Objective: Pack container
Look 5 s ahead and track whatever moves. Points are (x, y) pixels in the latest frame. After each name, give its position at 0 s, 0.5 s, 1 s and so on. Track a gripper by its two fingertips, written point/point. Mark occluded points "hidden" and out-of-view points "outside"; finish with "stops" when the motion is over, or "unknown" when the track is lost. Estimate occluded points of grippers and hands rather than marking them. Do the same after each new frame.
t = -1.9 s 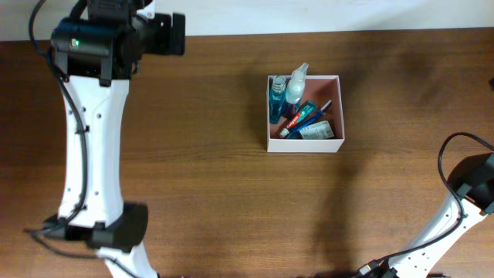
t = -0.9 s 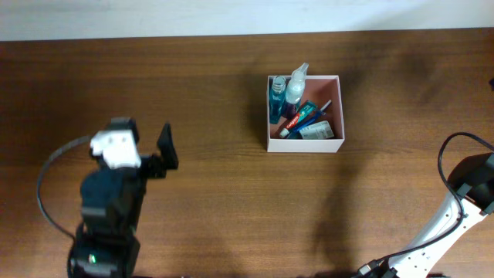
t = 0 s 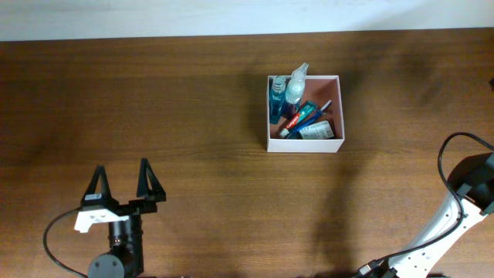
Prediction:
robot's left gripper: (101, 166)/(141, 159) (106, 172)/(145, 164) (121, 176)/(159, 171) (126, 179)/(164, 174) stops

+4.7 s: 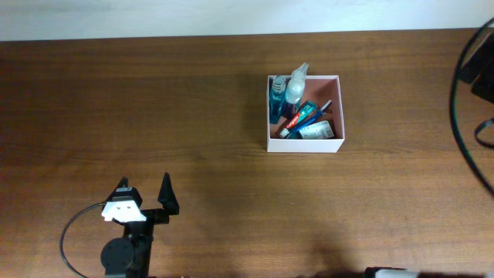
robot's right gripper: (486, 44)/outside outside (414, 126)/(481, 118) (395, 182)/(458, 170) (376, 177)/(431, 167) (349, 173)/(392, 165) (345, 168)/(386, 160) (341, 171)/(381, 164) stops

